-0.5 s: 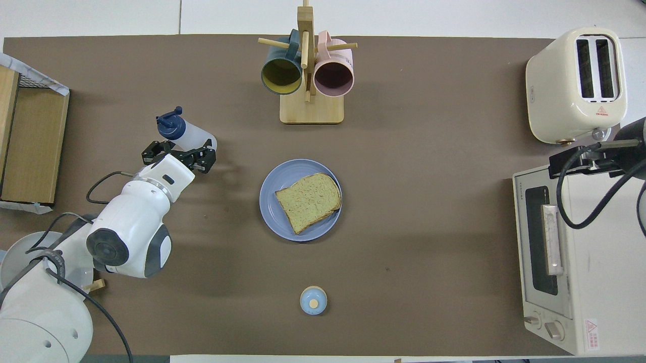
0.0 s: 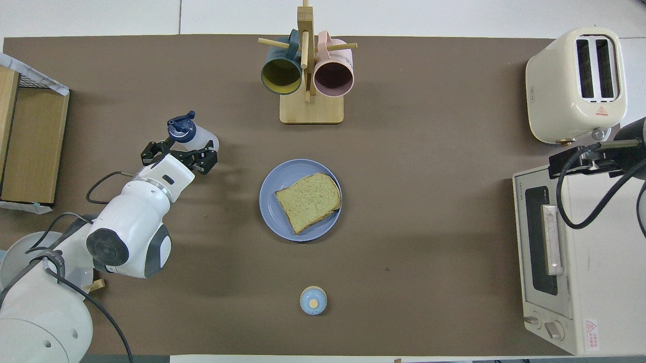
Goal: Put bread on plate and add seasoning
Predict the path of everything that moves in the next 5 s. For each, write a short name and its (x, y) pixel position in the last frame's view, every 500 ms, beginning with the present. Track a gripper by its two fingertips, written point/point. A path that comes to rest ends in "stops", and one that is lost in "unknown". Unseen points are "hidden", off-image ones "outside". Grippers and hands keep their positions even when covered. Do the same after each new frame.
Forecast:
robot's left gripper: (208, 141)/(173, 137) (211, 151)/(177, 147) (218, 172)/(183, 166) (248, 190)/(213, 180) (252, 179)/(215, 171) (238, 167)/(196, 159) (173, 153)/(122, 147) (107, 164)/(55, 160) (91, 170)/(35, 167) (76, 160)/(20, 160) (93, 167)/(40, 166)
robot's right gripper: (610, 170)/(553, 172) (535, 171)/(485, 179) (431, 181)/(388, 190) (388, 192)/(351, 201) (384, 190)/(347, 199) (517, 174)/(471, 178) (566, 175)/(513, 179) (576, 173)/(522, 179) (585, 171)/(531, 175) (587, 164)/(532, 168) (590, 163)/(535, 167)

